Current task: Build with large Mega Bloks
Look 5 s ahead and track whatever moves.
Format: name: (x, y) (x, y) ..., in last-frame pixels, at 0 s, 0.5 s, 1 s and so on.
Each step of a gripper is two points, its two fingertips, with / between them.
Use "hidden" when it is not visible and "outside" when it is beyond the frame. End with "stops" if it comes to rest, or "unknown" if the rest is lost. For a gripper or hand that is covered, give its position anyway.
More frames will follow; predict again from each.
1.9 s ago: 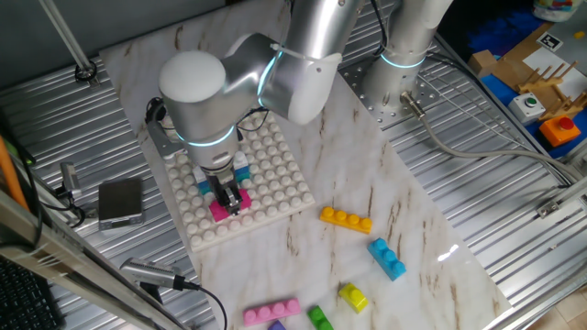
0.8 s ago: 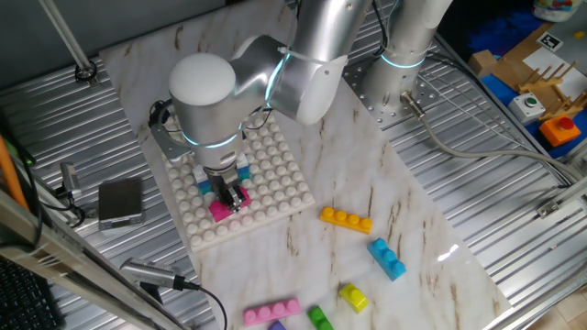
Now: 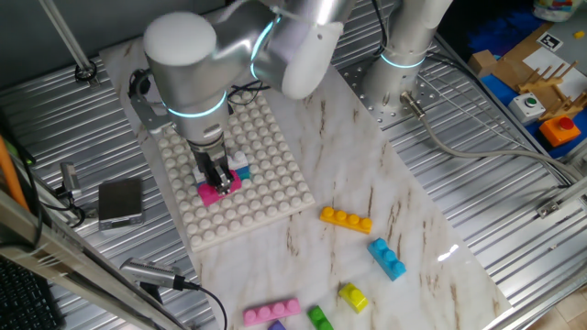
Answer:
magenta three-stud block: (220, 188) (221, 176) (222, 168) (222, 166) (220, 164) (216, 159) stops
gripper: (221, 191)/(215, 182) (221, 179)/(215, 171) (223, 171)/(217, 162) (224, 168)/(218, 160) (224, 169)/(217, 161) (223, 169)/(217, 160) (212, 158)/(208, 149) stops

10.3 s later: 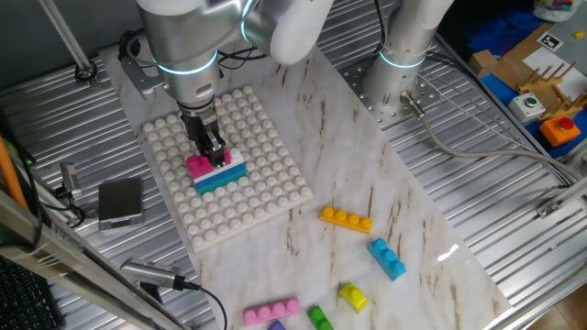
gripper: (214, 165)/(203, 151) (214, 165)/(203, 151) (214, 165)/(203, 151) (215, 167)/(202, 150) (208, 168)/(204, 164) (208, 164)/(208, 164) (210, 162)/(210, 162) (208, 163)/(208, 163) (198, 156)/(198, 156) (182, 145)/(182, 145) (178, 131)/(178, 131)

